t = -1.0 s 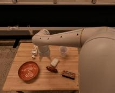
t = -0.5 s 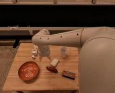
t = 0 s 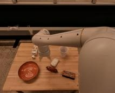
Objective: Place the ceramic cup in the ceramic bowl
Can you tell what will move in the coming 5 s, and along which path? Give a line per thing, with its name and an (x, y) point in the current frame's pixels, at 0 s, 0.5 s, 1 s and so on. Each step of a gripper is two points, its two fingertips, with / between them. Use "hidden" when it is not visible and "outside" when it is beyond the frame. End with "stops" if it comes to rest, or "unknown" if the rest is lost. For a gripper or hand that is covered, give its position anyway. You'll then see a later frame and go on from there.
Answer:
translucent plastic cup: (64, 52) (64, 52) (64, 52) (64, 52) (64, 52) (64, 52) (64, 52) (64, 52) (62, 52) (54, 50) (44, 54)
robot's right gripper: (41, 61)/(52, 60) (41, 61)/(52, 60) (41, 61)/(52, 60) (42, 61)/(53, 60) (48, 55)/(58, 54) (53, 52)/(62, 50) (56, 54)/(64, 52) (60, 54)/(63, 54) (59, 53)/(60, 52) (50, 52)/(51, 52) (40, 56)/(41, 56)

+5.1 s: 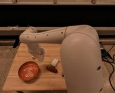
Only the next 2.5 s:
translucent plastic cup: (41, 54) (32, 60) (29, 64) (28, 67) (27, 68) (28, 67)
robot's right gripper: (37, 57)/(38, 57) (29, 63)/(29, 63) (22, 70)/(29, 66) (18, 75)/(31, 66) (19, 74)/(31, 64) (22, 68)/(33, 59)

